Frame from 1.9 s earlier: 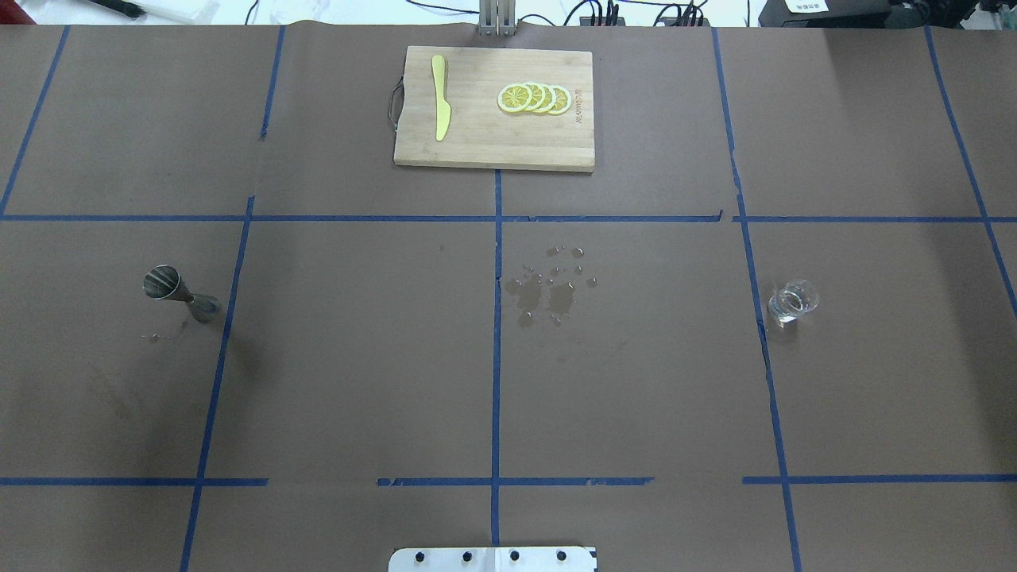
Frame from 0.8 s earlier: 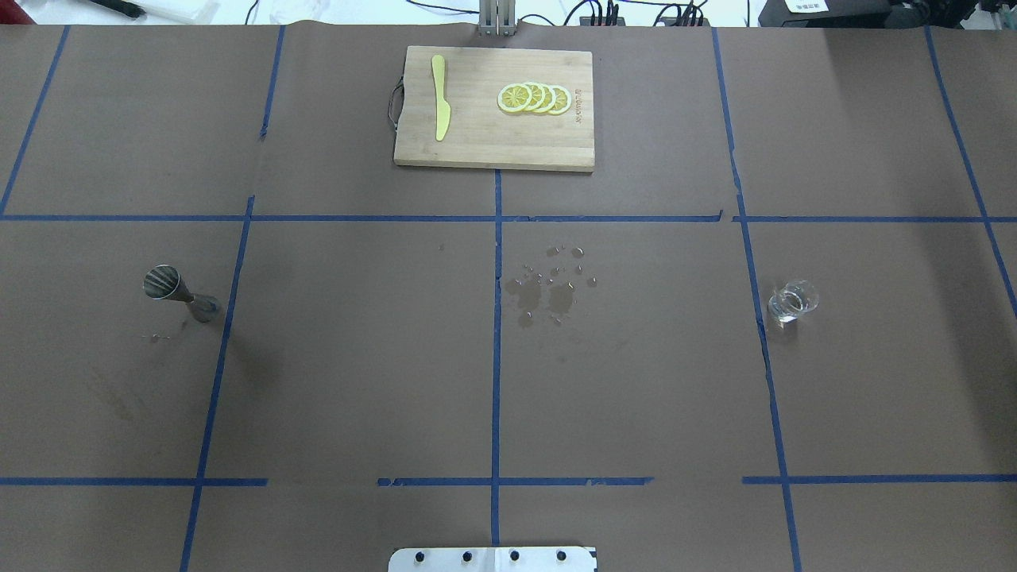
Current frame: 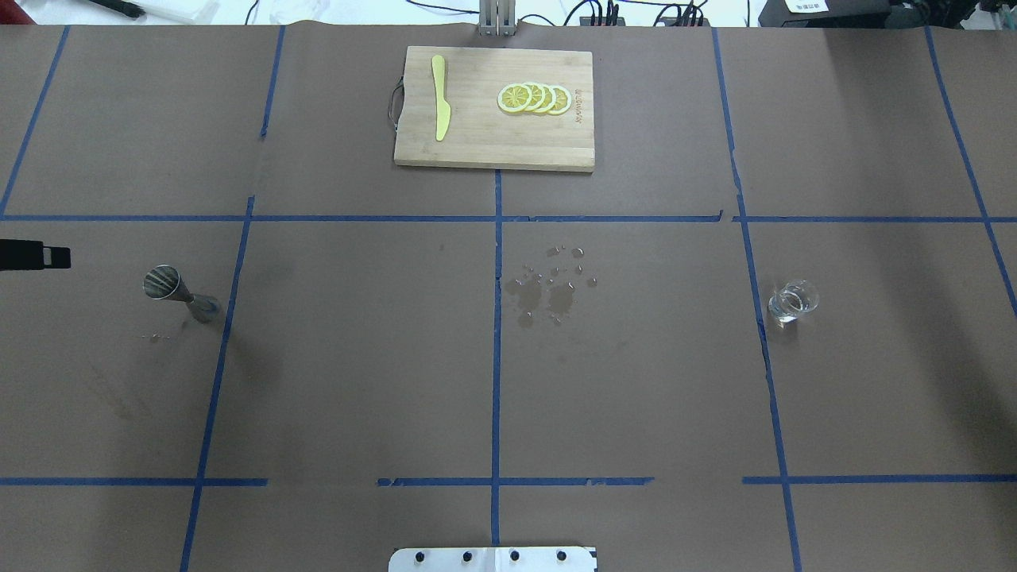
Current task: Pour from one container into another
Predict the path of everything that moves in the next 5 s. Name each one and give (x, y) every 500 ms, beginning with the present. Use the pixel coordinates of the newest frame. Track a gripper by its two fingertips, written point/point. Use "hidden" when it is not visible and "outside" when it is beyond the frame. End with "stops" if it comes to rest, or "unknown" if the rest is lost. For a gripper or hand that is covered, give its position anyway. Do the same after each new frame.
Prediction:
steel double-cone jigger: (181, 294) (181, 294) (181, 294) (181, 294) (181, 294) (181, 294) (181, 294) (182, 292) (187, 282) (201, 269) (213, 258)
robot's left gripper: (5, 260)/(68, 260) (77, 306)/(143, 299) (89, 331)/(160, 321) (122, 320)/(189, 310) (151, 302)/(215, 293) (154, 293)/(213, 285) (169, 289)/(208, 284) (180, 287)/(202, 284) (189, 282)/(204, 280) (203, 272)/(218, 270) (228, 258)/(243, 256)
robot's right gripper: outside outside (994, 219)/outside (946, 250)/outside (939, 295)/(1014, 308) (924, 318)/(998, 332) (919, 324)/(993, 337) (916, 325)/(990, 338) (914, 326)/(988, 340) (870, 339)/(944, 352) (823, 353)/(896, 361)

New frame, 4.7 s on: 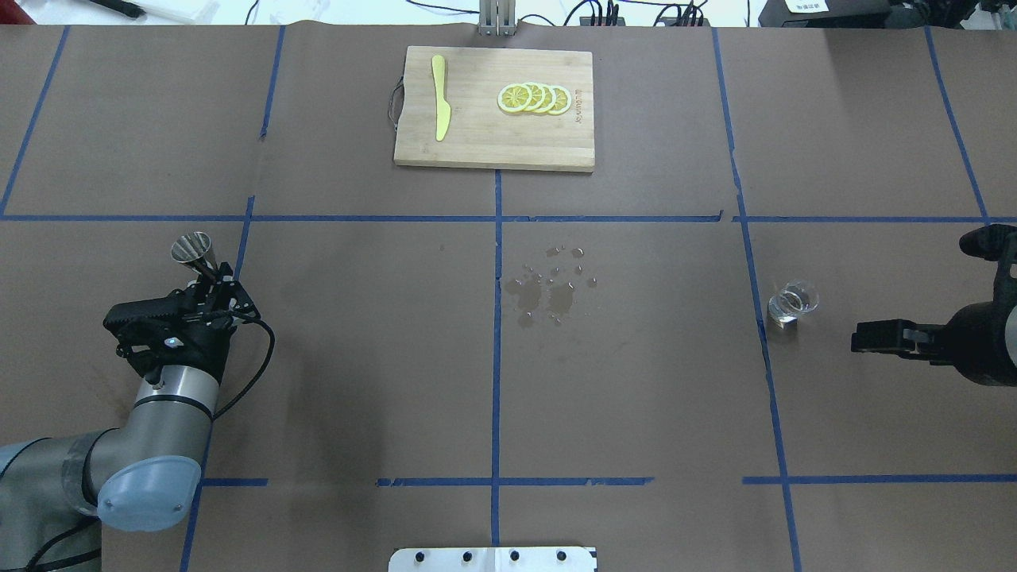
steel double-cone jigger: (207, 264) (217, 255) (228, 246) stops
robot's left gripper: (212, 267)/(228, 265) (234, 252)/(249, 251) stops
robot's right gripper: (851, 344)/(924, 356) (814, 352)/(887, 359) (809, 327)/(877, 329) (807, 316)/(873, 314) (778, 316)/(839, 307) (770, 314)/(830, 304) (763, 314)/(822, 303) (769, 304)/(829, 294) (755, 297)/(813, 288) (758, 294)/(808, 286) (759, 291)/(803, 284)

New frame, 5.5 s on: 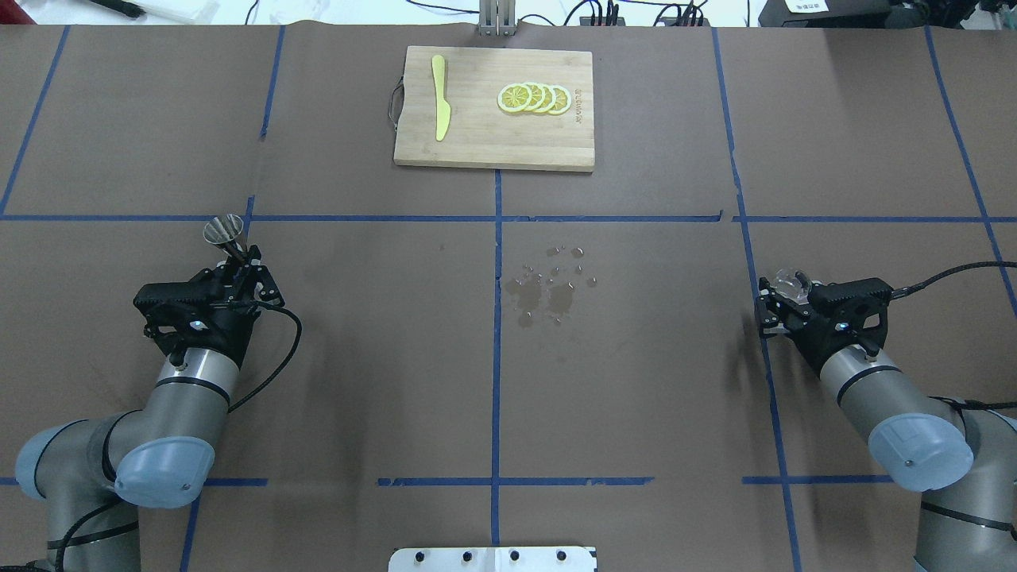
steel double-cone jigger: (235, 246) (272, 247) (369, 242) (445, 253) (500, 272) (532, 278) (540, 277) (545, 278) (550, 279) stops
small clear glass cup: (788, 291) (779, 270) (744, 253) (693, 236) (655, 225) (647, 215) (636, 221) (615, 222) (594, 224) (589, 220) (591, 214)
robot's left gripper: (242, 249)/(256, 249) (277, 254)/(291, 254) (370, 244)/(385, 246) (450, 263)/(464, 268) (496, 291)/(509, 298) (527, 293)/(540, 299) (534, 292)/(546, 299) (537, 294)/(550, 301) (547, 295)/(559, 302) stops
robot's right gripper: (759, 278)/(791, 272) (751, 258)/(783, 250) (715, 244)/(747, 233) (653, 237)/(683, 218) (623, 230)/(651, 207) (620, 214)/(649, 189) (605, 235)/(633, 209) (580, 237)/(608, 210) (568, 234)/(595, 205) (567, 228)/(593, 198) (572, 220)/(597, 189)

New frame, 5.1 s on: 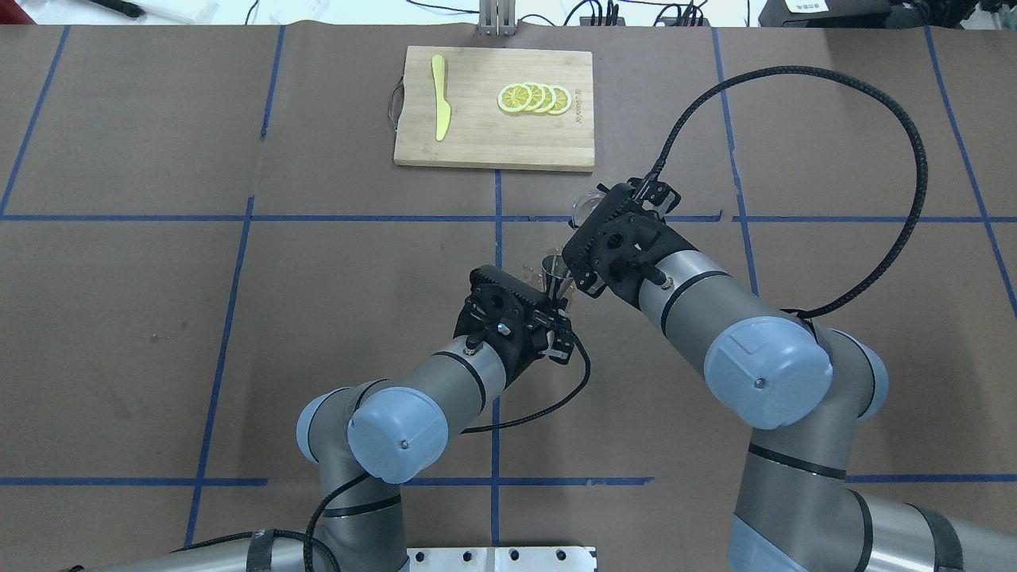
small clear glass cup: (591, 213) (590, 215) (586, 218) (578, 221) (576, 221) (580, 221) (582, 221) (583, 228) stops
robot's right gripper: (572, 219)/(597, 188) (577, 216)/(600, 184) (568, 226)/(589, 193) stops

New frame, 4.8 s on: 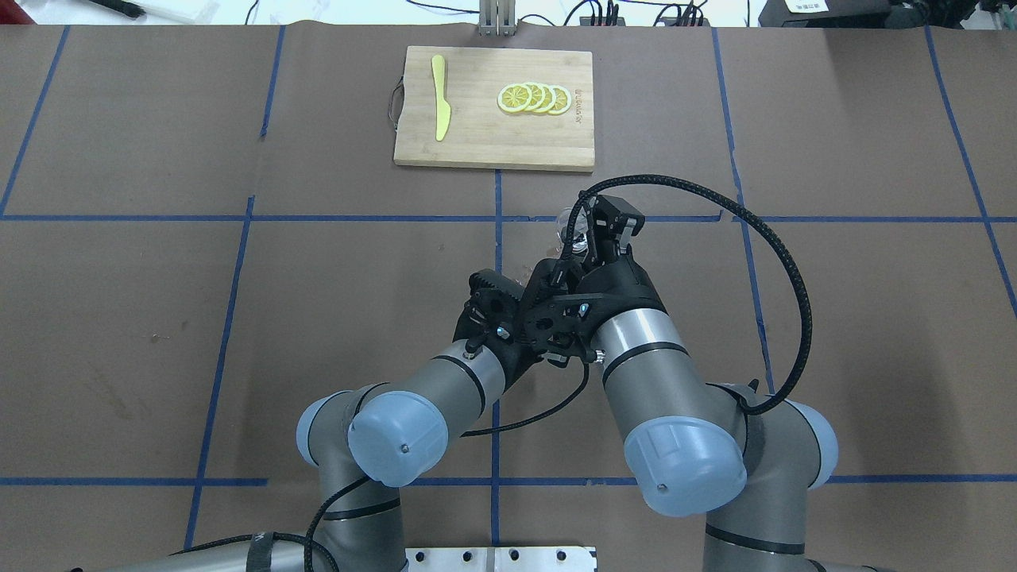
steel double-cone jigger: hidden hidden hidden hidden (553, 283) (534, 277) (459, 251) (358, 232) (253, 221) (194, 227) (173, 237)
small clear glass cup: (578, 232) (580, 229) (597, 223) (616, 217) (641, 210) (703, 200) (750, 197) (786, 199) (819, 201) (828, 207) (821, 221)
robot's left gripper: (549, 300)/(562, 308) (549, 300)/(562, 307) (550, 300)/(563, 307) (550, 300)/(562, 307) (549, 299)/(561, 306) (537, 294)/(550, 300) (468, 261)/(482, 264) (350, 228)/(364, 228) (249, 212)/(264, 211) (192, 219)/(208, 218) (176, 226)/(191, 225)
robot's right gripper: (567, 225)/(582, 192) (568, 225)/(587, 193) (566, 224)/(589, 193) (574, 218)/(604, 190) (614, 204)/(653, 185) (674, 187)/(715, 178) (717, 184)/(754, 183) (774, 190)/(809, 194) (792, 188)/(826, 194) (792, 195)/(826, 202) (787, 211)/(819, 217)

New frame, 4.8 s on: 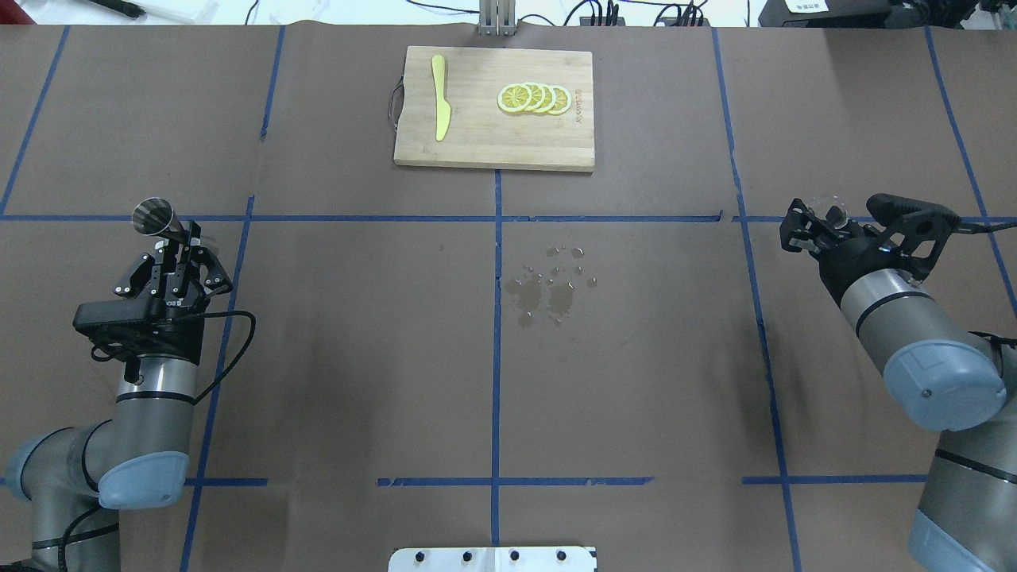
steel double-cone jigger: (175, 234) (169, 242) (161, 251) (163, 259) (169, 267) (175, 273) (181, 278) (184, 282) stops
small clear glass cup: (826, 214) (812, 235) (805, 247) (804, 251) (804, 252) (805, 254) (807, 255) (806, 257) (805, 260) (804, 263) (803, 276)
robot's left gripper: (178, 224)/(194, 223) (172, 233)/(187, 232) (162, 241)/(177, 240) (160, 248)/(175, 247) (173, 261)/(187, 260) (180, 268)/(194, 267) (185, 271)/(199, 271) (185, 274)/(204, 273) (179, 276)/(213, 275) (167, 290)/(229, 289) (161, 299)/(223, 300)
robot's right gripper: (792, 203)/(824, 210) (779, 221)/(811, 226) (773, 233)/(805, 237) (771, 236)/(804, 241) (772, 238)/(805, 242) (774, 239)/(807, 243) (776, 240)/(809, 244) (776, 241)/(809, 245) (776, 242)/(808, 246) (773, 248)/(805, 251) (773, 260)/(804, 264)

